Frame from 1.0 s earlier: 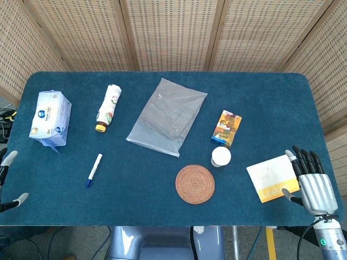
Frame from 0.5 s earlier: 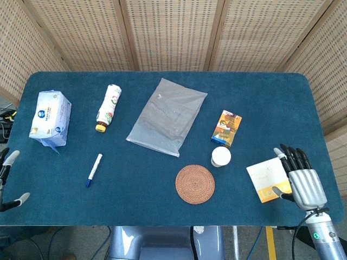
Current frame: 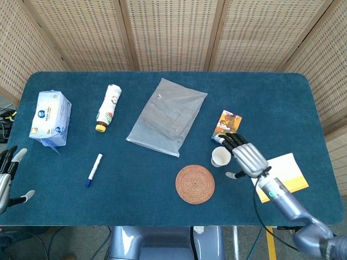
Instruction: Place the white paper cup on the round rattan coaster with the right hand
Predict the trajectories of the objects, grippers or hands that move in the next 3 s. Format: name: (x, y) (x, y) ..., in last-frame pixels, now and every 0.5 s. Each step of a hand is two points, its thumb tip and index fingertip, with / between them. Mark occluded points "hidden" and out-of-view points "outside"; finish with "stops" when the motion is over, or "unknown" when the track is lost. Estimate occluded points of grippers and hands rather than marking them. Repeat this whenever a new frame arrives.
white paper cup: (221, 157) (221, 157) (221, 159) (204, 173) (197, 183) stops
right robot hand: (227, 174)/(215, 138) (218, 171)/(205, 141) (221, 168)/(213, 147) (207, 183)/(194, 161) (201, 192)/(186, 173) (201, 194)/(184, 173) (201, 197)/(178, 169)

